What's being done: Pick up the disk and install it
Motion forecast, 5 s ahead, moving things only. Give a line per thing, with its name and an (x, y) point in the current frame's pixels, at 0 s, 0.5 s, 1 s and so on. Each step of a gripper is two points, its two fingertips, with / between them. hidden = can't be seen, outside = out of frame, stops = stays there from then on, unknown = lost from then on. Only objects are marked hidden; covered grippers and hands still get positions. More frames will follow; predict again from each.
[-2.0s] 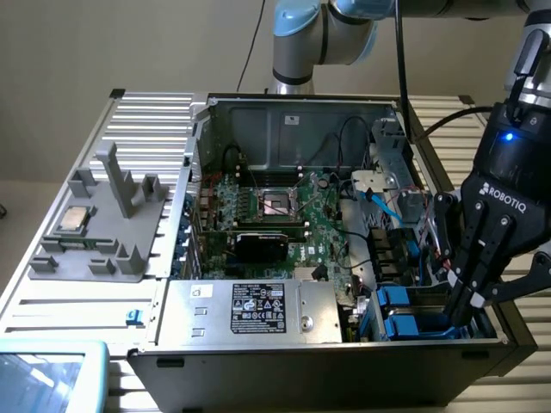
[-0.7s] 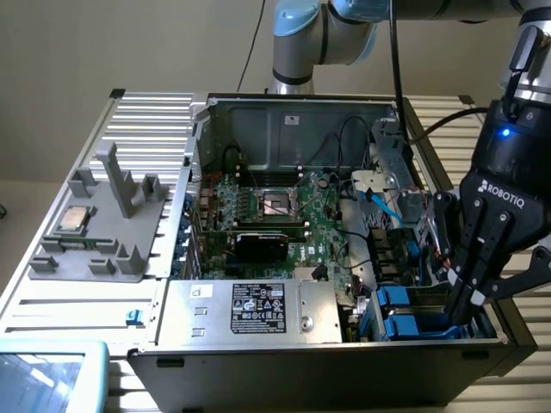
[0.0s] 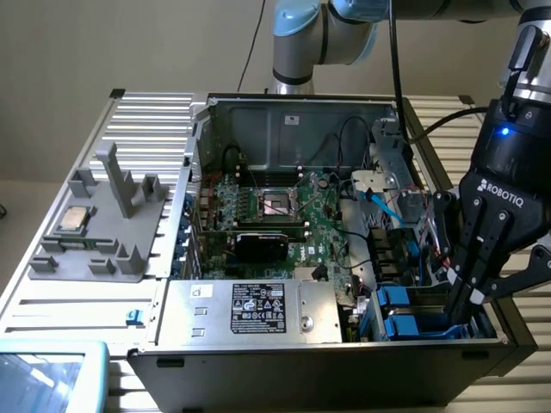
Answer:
black Robotiq gripper: (448, 311)/(456, 323) (444, 310)/(453, 320) (440, 308)/(448, 318) (434, 305)/(442, 314) (432, 304)/(440, 313) (430, 302)/(436, 311) (426, 299)/(432, 308) (422, 297)/(428, 305) (418, 295)/(424, 303) stops

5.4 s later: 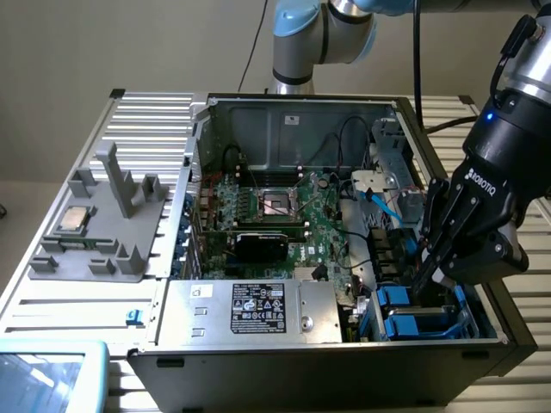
black Robotiq gripper: (413, 293)/(419, 300) (413, 292)/(419, 300) (412, 292)/(418, 300) (412, 291)/(418, 299) (413, 290)/(419, 298) (414, 289)/(420, 297) (415, 288)/(421, 296) (421, 290)/(428, 298) (432, 294)/(440, 304) (437, 295)/(446, 309) (437, 294)/(450, 313)

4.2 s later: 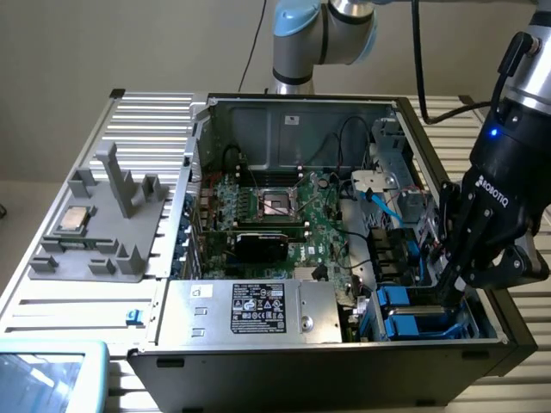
black Robotiq gripper: (437, 296)/(444, 306) (437, 295)/(448, 310) (437, 293)/(451, 314) (437, 292)/(455, 318) (437, 291)/(458, 322) (436, 288)/(456, 320) (435, 286)/(454, 319) (434, 281)/(452, 316) (434, 281)/(452, 316) (435, 283)/(454, 318) (436, 286)/(456, 320)

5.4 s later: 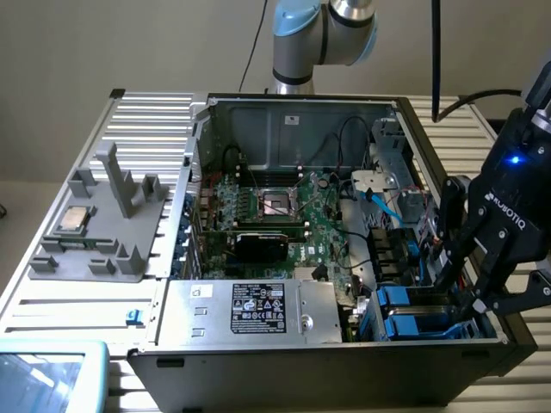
black Robotiq gripper: (437, 287)/(457, 322) (437, 286)/(456, 320) (437, 285)/(455, 319) (439, 289)/(455, 318) (441, 291)/(455, 316) (443, 291)/(456, 316) (445, 293)/(455, 314) (447, 296)/(455, 311) stops

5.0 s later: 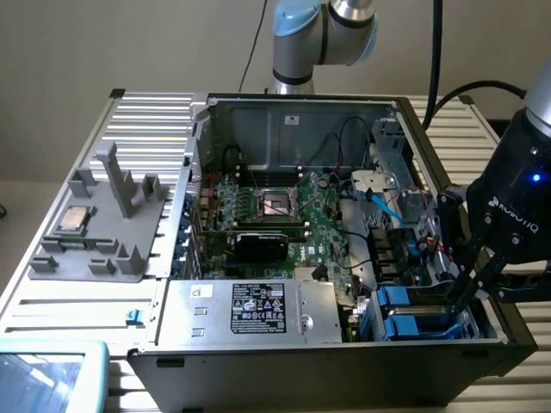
black Robotiq gripper: (449, 299)/(455, 311) (449, 299)/(455, 311) (447, 298)/(453, 312) (444, 298)/(450, 314) (442, 296)/(448, 311) (439, 294)/(445, 309) (436, 292)/(443, 306) stops

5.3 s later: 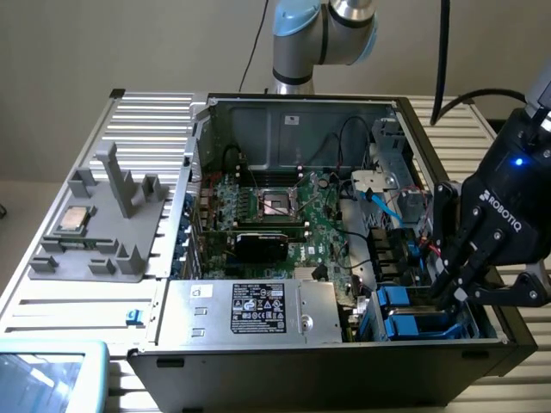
black Robotiq gripper: (432, 293)/(440, 308) (431, 294)/(439, 308) (431, 295)/(438, 309) (430, 293)/(437, 306) (428, 291)/(434, 303) (425, 289)/(431, 301) (423, 289)/(429, 300) (421, 288)/(427, 299) (419, 287)/(424, 298) (416, 286)/(421, 297) (414, 286)/(419, 296)

